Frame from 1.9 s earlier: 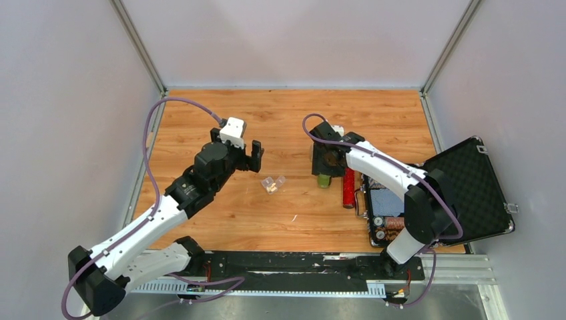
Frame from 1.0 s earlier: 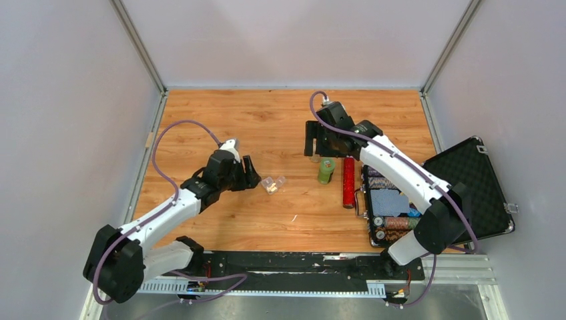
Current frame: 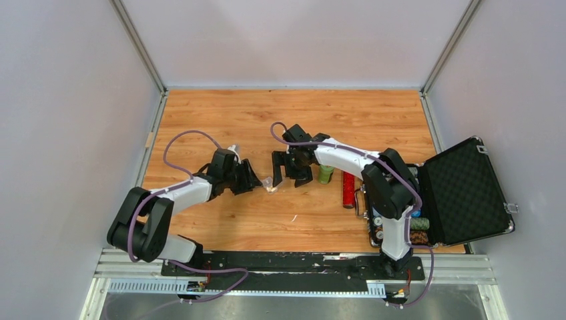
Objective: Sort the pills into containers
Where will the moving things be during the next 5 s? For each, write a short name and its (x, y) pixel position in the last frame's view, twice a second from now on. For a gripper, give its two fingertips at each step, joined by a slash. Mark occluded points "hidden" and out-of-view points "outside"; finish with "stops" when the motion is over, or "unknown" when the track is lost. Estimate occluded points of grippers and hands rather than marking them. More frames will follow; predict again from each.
robot's left gripper: (252, 188)/(261, 184) (255, 186)/(263, 181) (257, 186)/(263, 182) (257, 187)/(263, 182) (258, 186)/(264, 182) stops
robot's right gripper: (274, 185)/(295, 185) (270, 186)/(291, 185) (267, 185)/(289, 184) (270, 185)/(287, 184) (268, 185)/(288, 185) (266, 187)/(286, 187) (267, 188)/(286, 188) (270, 187)/(286, 187) (270, 186)/(285, 186) (270, 181)/(286, 181) (271, 181)/(282, 182)

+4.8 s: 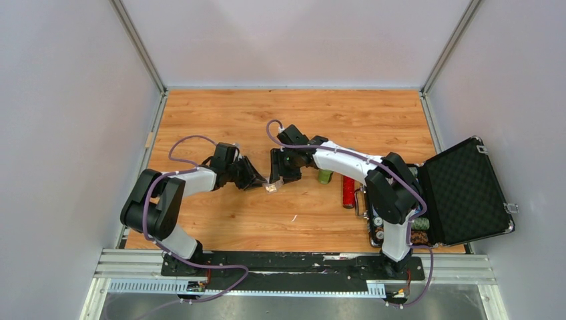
robot's right gripper: (271, 181)/(282, 182) (269, 182)/(277, 182) (270, 184)/(275, 184) (265, 184)/(273, 185) (269, 189)/(271, 190) (271, 185)/(276, 186) (272, 187)/(281, 188) (271, 188)/(279, 188) stops

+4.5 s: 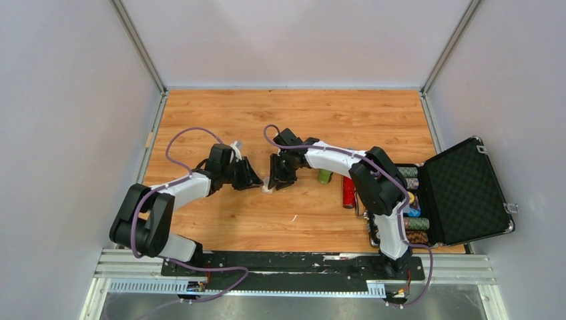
robot's left gripper: (259, 184)/(262, 183) (262, 188)/(262, 188) (263, 188)/(263, 188) (263, 189)/(263, 189) (264, 189)/(264, 189) (263, 188)/(264, 188) (265, 187)/(265, 187) (265, 183)/(265, 183) (253, 187)/(260, 184) (234, 175)/(252, 169) (205, 160)/(231, 154)
robot's right gripper: (270, 188)/(276, 188) (270, 188)/(276, 188) (269, 187)/(274, 188) (270, 188)/(274, 189) (271, 187)/(275, 188) (271, 187)/(275, 188) (271, 186)/(275, 187) (272, 181)/(276, 182) (267, 177)/(273, 178) (263, 173)/(276, 173) (282, 130)/(303, 133)

